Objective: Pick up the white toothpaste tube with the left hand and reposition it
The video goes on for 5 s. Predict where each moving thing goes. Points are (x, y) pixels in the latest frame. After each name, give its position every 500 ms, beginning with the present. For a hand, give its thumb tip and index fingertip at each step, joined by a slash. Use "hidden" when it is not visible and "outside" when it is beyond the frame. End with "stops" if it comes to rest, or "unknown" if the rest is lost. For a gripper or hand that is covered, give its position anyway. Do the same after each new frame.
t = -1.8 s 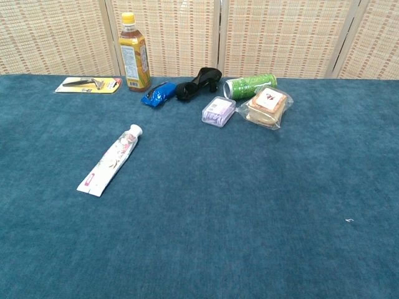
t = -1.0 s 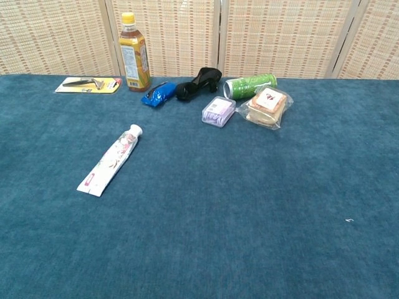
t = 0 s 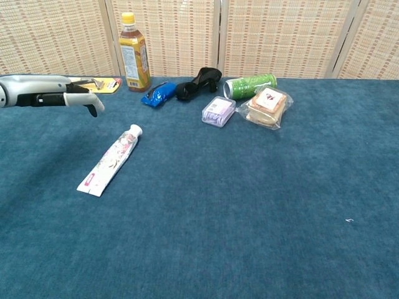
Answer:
left robot hand: (95, 99)/(103, 110) (122, 114)/(127, 125) (135, 119)/(145, 131) (118, 151)/(151, 120) (114, 173)/(153, 123) (116, 179)/(151, 128) (105, 178)/(140, 130) (97, 164)/(128, 117) (106, 162)/(126, 135) (112, 165)/(126, 149) (115, 166)/(124, 151)

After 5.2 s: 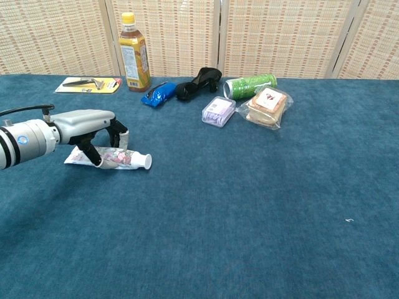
white floral toothpaste tube: (108, 158) (94, 141) (95, 117) (115, 108) (136, 108) (147, 108) (149, 107) (146, 105) (144, 102) (142, 101) (140, 95)
left robot hand: (117, 165)/(123, 151) (107, 145)/(109, 130) (108, 120)/(111, 101) (128, 111)/(133, 90) (149, 110)/(155, 89) (160, 109)/(166, 88) (162, 107)/(167, 86) (160, 104)/(166, 84) (161, 100)/(165, 82) (157, 100)/(162, 81) (156, 94)/(161, 74)
right robot hand: outside outside (370, 74)/(351, 52) (305, 71)/(270, 53) (264, 73)/(232, 58) (239, 81)/(210, 67) (222, 83)/(195, 71) (220, 85)/(195, 73) (226, 83)/(201, 72) (233, 82)/(208, 71) (236, 85)/(213, 74)

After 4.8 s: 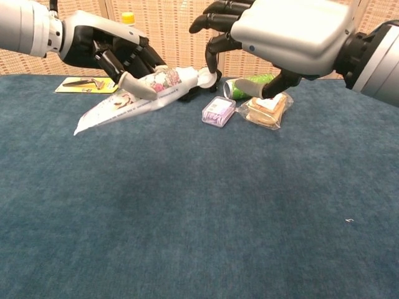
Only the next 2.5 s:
white floral toothpaste tube: (141, 98) (138, 91) (117, 111) (108, 136) (114, 158) (118, 162)
left robot hand: (156, 97)/(161, 77) (155, 90)/(161, 70) (128, 113)/(136, 94) (100, 131)/(117, 115) (68, 123)/(97, 108) (46, 103)/(75, 79)
right robot hand: (236, 83)/(213, 72) (237, 88)/(214, 77) (283, 50)/(259, 37) (324, 27)/(300, 11) (366, 30)/(341, 13) (398, 37)/(372, 19)

